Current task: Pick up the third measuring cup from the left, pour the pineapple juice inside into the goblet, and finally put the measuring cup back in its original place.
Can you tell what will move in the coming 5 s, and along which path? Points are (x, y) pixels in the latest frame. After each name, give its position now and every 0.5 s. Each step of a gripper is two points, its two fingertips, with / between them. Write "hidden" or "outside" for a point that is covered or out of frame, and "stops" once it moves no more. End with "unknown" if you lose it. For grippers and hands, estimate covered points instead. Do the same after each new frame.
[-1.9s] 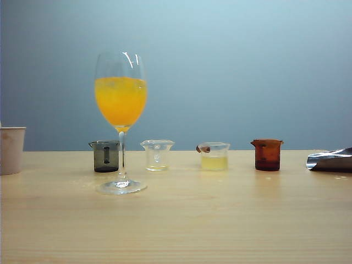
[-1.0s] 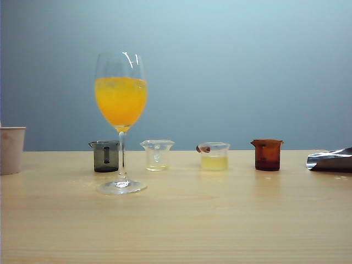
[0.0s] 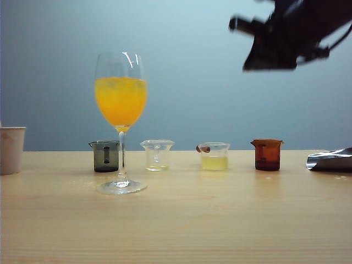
clear measuring cup with wooden handle: (213, 156) (213, 156) (213, 156) (213, 156) (213, 156) (213, 156) (213, 156) (213, 156) (212, 146) (208, 127) (192, 98)
robot's left gripper: outside outside (63, 4)/(64, 4) (64, 12)/(64, 12) (63, 15)/(63, 15) (62, 18)/(62, 17) (62, 18)/(62, 17) (62, 18)/(62, 18) (61, 19)/(62, 18) (63, 15)/(63, 15) (64, 16)/(64, 16)
robot's right gripper: (243, 69)/(246, 70) (227, 137)/(228, 138) (206, 153)/(240, 156) (192, 155)/(226, 157) (197, 162)/(231, 161) (193, 159)/(226, 158) (189, 163)/(222, 163) (193, 163)/(218, 163) (194, 162)/(217, 163) (191, 135)/(214, 137) (177, 105)/(199, 108)

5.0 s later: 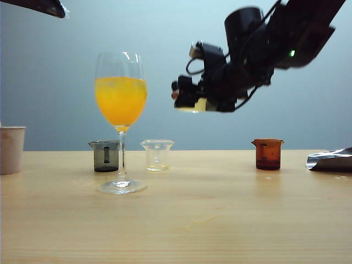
clear measuring cup with wooden handle: (193, 98) (190, 68) (158, 54) (154, 49) (153, 51) (151, 53) (149, 50) (150, 48) (146, 45) (143, 42) (143, 42)
robot's left gripper: (64, 16)/(64, 15) (74, 43)/(75, 43) (85, 45)/(86, 45) stops
robot's right gripper: (177, 106)/(199, 109) (173, 75)/(195, 78) (141, 64)/(163, 63) (140, 66)/(161, 61) (146, 68)/(165, 61) (147, 70)/(164, 60) (142, 68)/(158, 54) (145, 70)/(159, 53) (143, 66)/(155, 47) (145, 66)/(155, 46) (143, 65)/(153, 43)

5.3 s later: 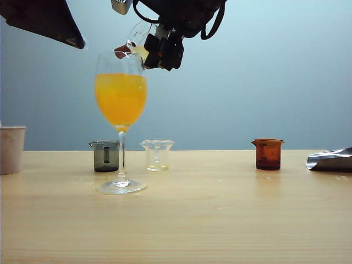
clear measuring cup with wooden handle: (146, 43) (139, 35) (138, 32) (140, 30) (139, 27) (134, 24) (133, 24) (156, 39) (219, 87) (211, 133) (207, 145)
robot's left gripper: (83, 46)/(84, 46) (83, 46)/(84, 46) (83, 46)/(84, 46) (83, 46)/(84, 46) (84, 45)/(84, 45) (84, 45)/(84, 44) (83, 45)/(84, 45) (85, 42)/(85, 41) (103, 15)/(104, 15) (112, 16)/(112, 15) (113, 21)/(113, 21)
robot's right gripper: (146, 65)/(154, 42) (140, 58)/(148, 34) (142, 59)/(147, 33) (144, 58)/(145, 31) (145, 52)/(145, 23) (144, 51)/(138, 20) (137, 47)/(135, 16) (156, 32)/(176, 18) (206, 88)/(230, 89) (194, 139)/(216, 140) (191, 160)/(213, 160)

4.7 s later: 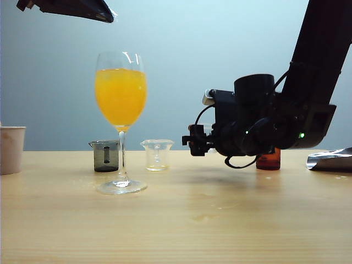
clear measuring cup with wooden handle: (207, 139) (206, 149) (205, 153) (205, 154) (201, 153) (203, 155) stops
robot's left gripper: (113, 19)/(113, 19) (113, 21)/(113, 21) (113, 22)/(113, 22) (112, 23)/(113, 23) (112, 23)/(112, 23) (112, 23)/(112, 23) (112, 23)/(112, 23) (112, 23)/(112, 23) outside outside outside
robot's right gripper: (191, 145)/(213, 146) (191, 160)/(213, 160) (190, 161)/(212, 161) (190, 162)/(212, 162) (181, 161)/(203, 162) (188, 161)/(214, 162) (187, 165)/(219, 166) (191, 168)/(220, 169) (221, 158)/(222, 158) (229, 98)/(231, 99) (286, 56)/(288, 57)

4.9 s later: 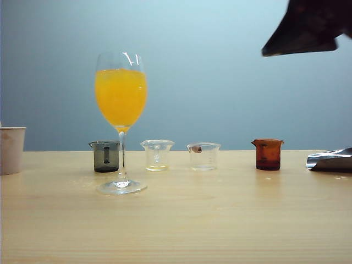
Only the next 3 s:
robot's left gripper: outside (15, 27)/(15, 26) (22, 85)/(22, 84) (21, 97)/(21, 97) (8, 88)/(8, 87) outside outside
robot's right gripper: (264, 54)/(266, 55) (326, 46)/(328, 47) outside outside outside outside outside

